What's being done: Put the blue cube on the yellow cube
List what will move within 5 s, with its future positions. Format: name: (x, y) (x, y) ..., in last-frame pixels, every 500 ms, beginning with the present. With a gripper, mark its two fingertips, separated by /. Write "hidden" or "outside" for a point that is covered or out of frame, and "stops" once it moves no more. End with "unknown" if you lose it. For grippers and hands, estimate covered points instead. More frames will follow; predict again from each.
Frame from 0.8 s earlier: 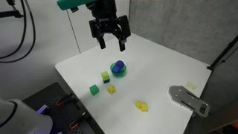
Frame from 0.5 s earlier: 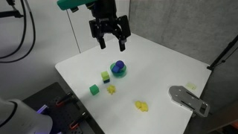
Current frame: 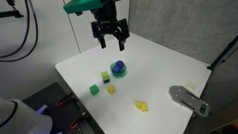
gripper: (121, 51)/(105, 49) (122, 46)/(108, 43) (122, 45)/(111, 42) (121, 54)/(111, 50) (122, 54)/(112, 50) (121, 62)/(112, 59) (121, 68)/(113, 65) (122, 68)/(114, 65) (120, 69)/(113, 66) (119, 68)/(114, 65) (120, 60)/(115, 58)

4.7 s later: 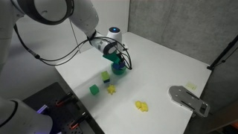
blue cube: (116, 66) (113, 65) (109, 65) (105, 69) (104, 71) stops
gripper: (120, 65)/(115, 62) (119, 60)/(114, 58) (113, 64)/(108, 62) (109, 67)/(104, 66) (108, 69)/(102, 68) (108, 69)/(102, 69) (108, 69)/(102, 69) (111, 67)/(101, 67) (118, 64)/(107, 63) (121, 64)/(110, 61) (113, 62)/(103, 57)

